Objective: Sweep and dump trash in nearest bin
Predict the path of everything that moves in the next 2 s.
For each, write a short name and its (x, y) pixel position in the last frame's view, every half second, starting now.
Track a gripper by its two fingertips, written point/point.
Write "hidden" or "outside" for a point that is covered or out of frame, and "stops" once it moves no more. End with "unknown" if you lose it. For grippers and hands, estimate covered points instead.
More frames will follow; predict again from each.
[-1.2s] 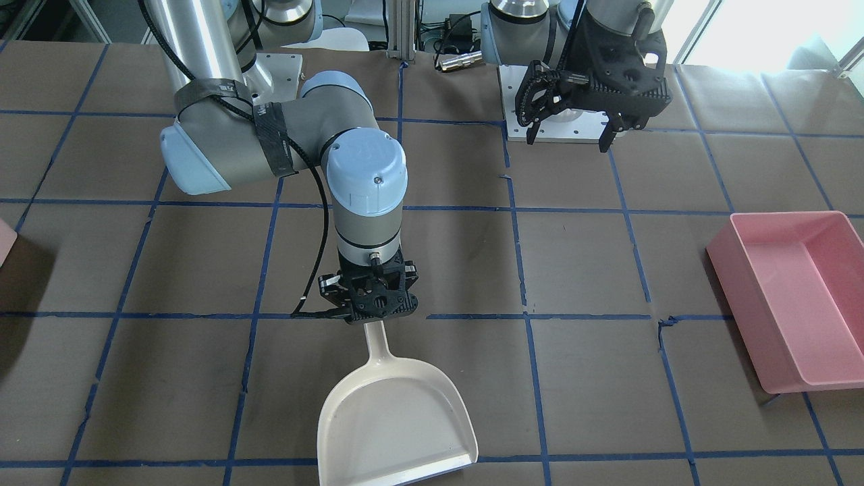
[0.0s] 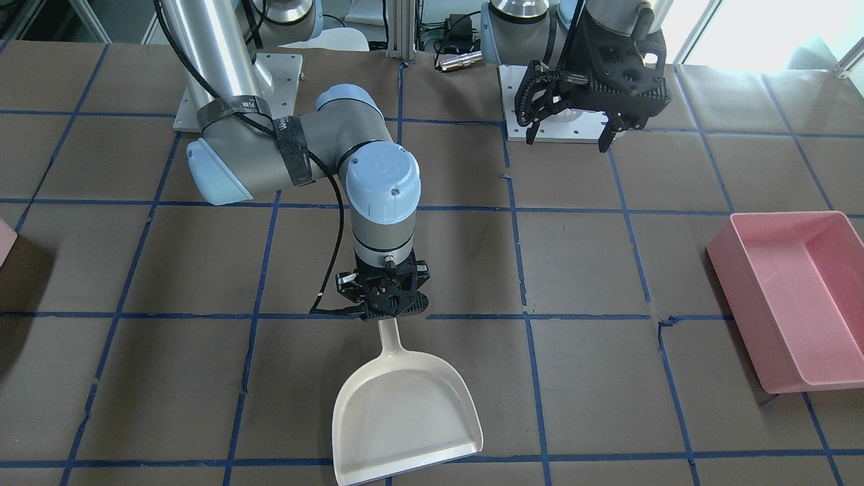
robot's right gripper: (393, 303)/(374, 306) (393, 307)/(344, 314) (330, 289)/(267, 294) (270, 214)/(198, 218) (243, 163)/(168, 166)

